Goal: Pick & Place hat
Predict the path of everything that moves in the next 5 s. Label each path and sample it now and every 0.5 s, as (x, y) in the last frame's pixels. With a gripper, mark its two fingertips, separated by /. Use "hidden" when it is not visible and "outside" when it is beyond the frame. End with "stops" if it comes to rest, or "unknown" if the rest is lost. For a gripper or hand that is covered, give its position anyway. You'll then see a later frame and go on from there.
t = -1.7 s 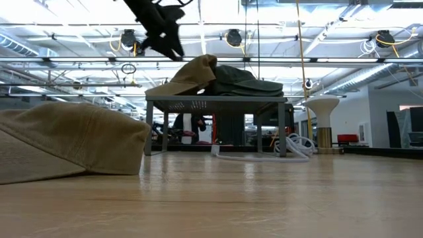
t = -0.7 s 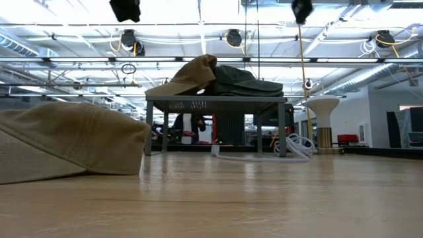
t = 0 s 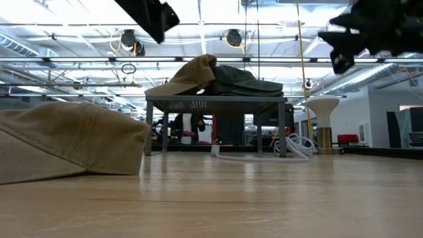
robot's left gripper: (161, 44)/(148, 32) (156, 69)/(139, 60) (150, 71)/(132, 61) (141, 74)/(123, 64) (136, 105)/(115, 98) (128, 139)/(106, 131) (115, 143)/(99, 137) (112, 166)/(97, 163) (105, 154)/(105, 154) (110, 98)/(110, 98) (119, 98)/(96, 91)
robot's right gripper: (326, 31)/(317, 42) (340, 67)/(330, 77) (329, 101)/(324, 106) (322, 118)/(323, 117) stops

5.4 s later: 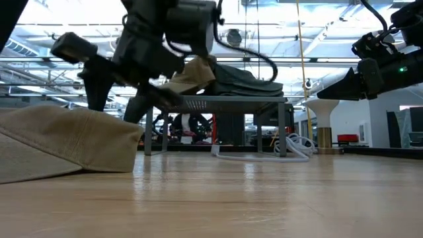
tan baseball cap: (63, 143) (56, 145) (62, 144) (76, 128) (93, 96) (110, 63) (131, 58) (153, 59) (173, 62) (183, 60) (184, 65)
robot's left gripper: (113, 137)/(85, 128) (91, 173)/(69, 171) (89, 168)/(88, 168) (98, 98)/(97, 98) (96, 49)/(96, 49) (115, 22)/(115, 22) (127, 20)/(127, 20) (156, 32)/(156, 32) (185, 33)/(185, 33) (197, 43)/(197, 43) (203, 58)/(202, 58)

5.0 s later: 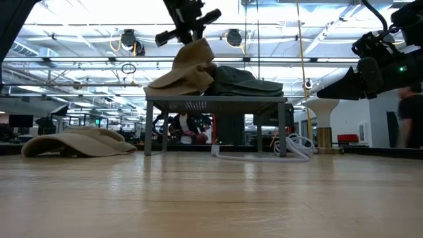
tan baseball cap: (81, 143) (81, 143) (81, 143) (81, 143) (81, 143) (81, 143) (81, 143) (81, 143) (81, 143) (83, 143) (89, 143)
robot's left gripper: (203, 58)/(202, 58) (204, 73)/(201, 75) (208, 60)/(201, 64) (196, 40)/(192, 43) (141, 45)/(138, 43) (117, 59)/(114, 58) (107, 100)/(106, 98) (111, 121)/(108, 120) (106, 138)/(101, 139) (109, 150)/(106, 152) (116, 153)/(115, 154)

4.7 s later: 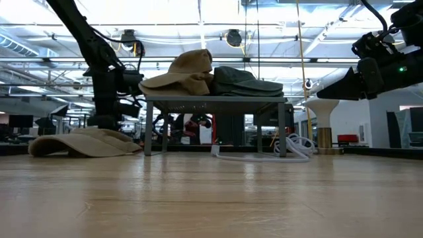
tan baseball cap: (86, 143) (91, 143) (99, 142) (109, 136) (110, 115) (110, 91) (117, 69) (130, 61) (142, 58) (155, 55) (168, 52)
robot's left gripper: (115, 152)/(111, 155) (114, 156)/(114, 156) (120, 145)/(120, 145) (125, 118)/(125, 118) (121, 88)/(121, 88) (115, 60)/(115, 60) (122, 37)/(122, 37) (135, 26)/(135, 26) (142, 27)/(142, 27) (150, 7)/(150, 7) (172, 12)/(172, 12)

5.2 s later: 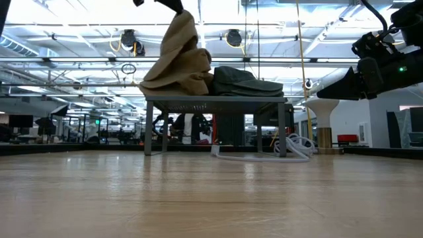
tan baseball cap: (173, 50) (176, 55) (177, 59) (179, 62) stops
robot's left gripper: (182, 14)/(182, 14) (198, 31)/(198, 31) (206, 51)/(206, 51) (206, 69)/(206, 69) (211, 67)/(209, 68) (213, 47)/(205, 54) (197, 19)/(197, 22) outside outside (129, 1)/outside (115, 34)/(119, 32)

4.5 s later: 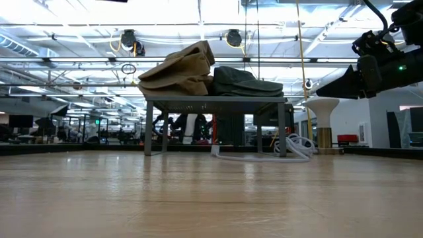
robot's left gripper: (129, 1)/outside (115, 34)/(119, 32) (107, 71)/(110, 70) (106, 82)/(111, 81) (107, 78)/(112, 79) stops

